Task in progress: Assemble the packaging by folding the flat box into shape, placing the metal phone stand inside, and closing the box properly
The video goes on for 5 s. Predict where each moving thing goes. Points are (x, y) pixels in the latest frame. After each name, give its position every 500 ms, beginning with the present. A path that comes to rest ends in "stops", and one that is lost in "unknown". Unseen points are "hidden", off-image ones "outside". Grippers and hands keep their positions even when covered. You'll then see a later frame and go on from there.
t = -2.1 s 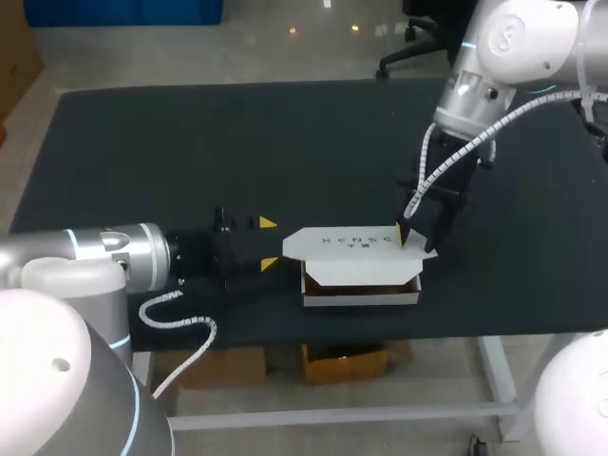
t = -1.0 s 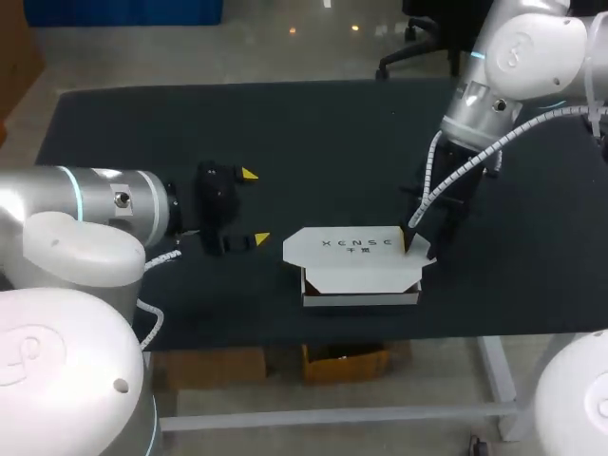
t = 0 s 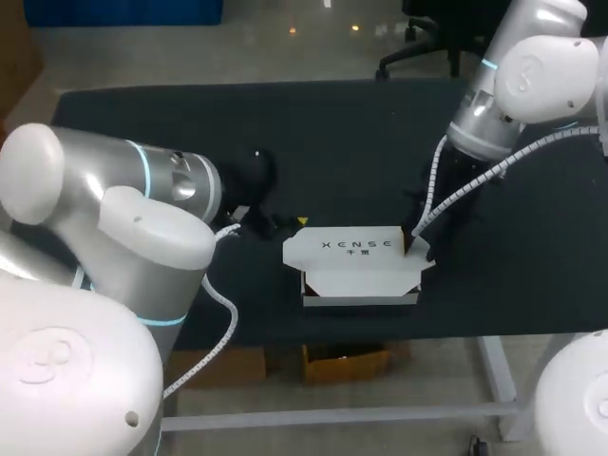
robot's left gripper: (283, 201) (275, 190) (285, 195) (297, 210) (303, 210) (309, 225) (307, 235) (304, 241) (306, 250) (305, 254) (302, 254)

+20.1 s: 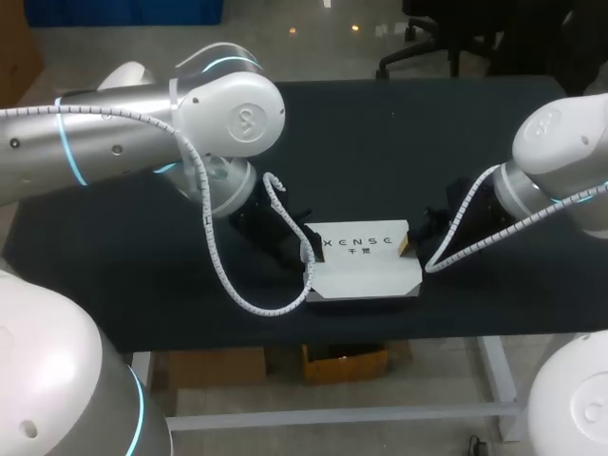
robot's left gripper: (310, 257) (309, 257) (309, 256) (310, 253) (310, 250) (311, 247) (311, 244) (312, 240) stops
robot's right gripper: (416, 256) (414, 255) (413, 254) (414, 250) (414, 248) (413, 245) (413, 243) (413, 240) stops

